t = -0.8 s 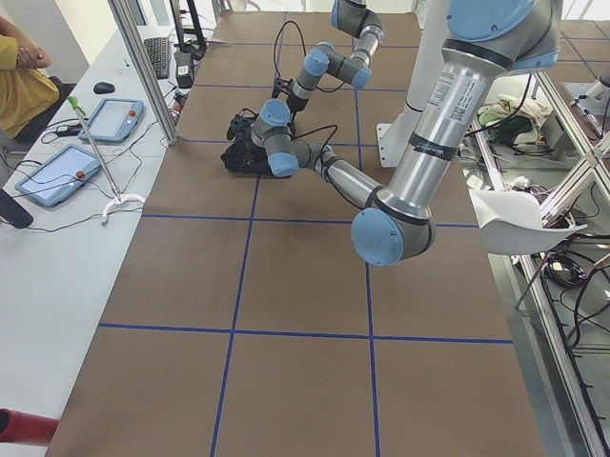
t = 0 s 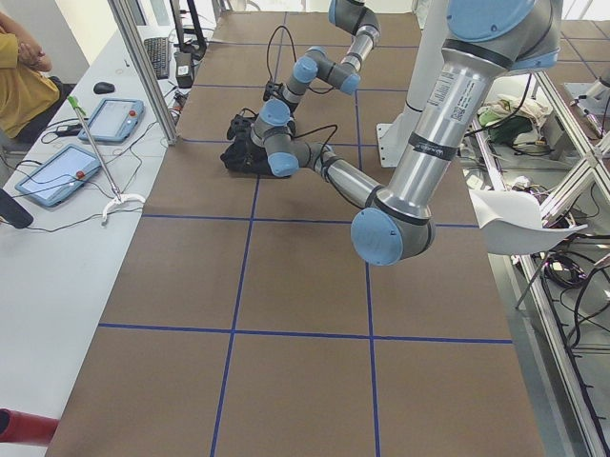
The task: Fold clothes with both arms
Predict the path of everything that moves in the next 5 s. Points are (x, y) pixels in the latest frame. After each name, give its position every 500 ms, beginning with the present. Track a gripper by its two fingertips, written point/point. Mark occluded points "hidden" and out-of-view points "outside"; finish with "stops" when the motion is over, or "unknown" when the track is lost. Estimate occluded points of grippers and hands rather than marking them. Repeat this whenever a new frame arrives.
robot's left gripper: (243, 170)/(253, 151) (243, 170)/(252, 150) (242, 169)/(252, 150) (242, 169)/(251, 149) (252, 163)/(262, 145) (239, 176)/(254, 160) (232, 225)/(246, 204) (213, 300)/(233, 274) (250, 335)/(264, 303) (271, 340)/(282, 306) (271, 335)/(283, 301)
robot's right gripper: (272, 128)/(272, 128) (246, 121)/(246, 121) (229, 117)/(229, 117) (234, 111)/(234, 111) (252, 94)/(254, 88) (266, 68)/(266, 56) (279, 39)/(276, 29) (298, 19)/(294, 9) (310, 13)/(306, 4) (316, 15)/(314, 7) (315, 14)/(313, 5)

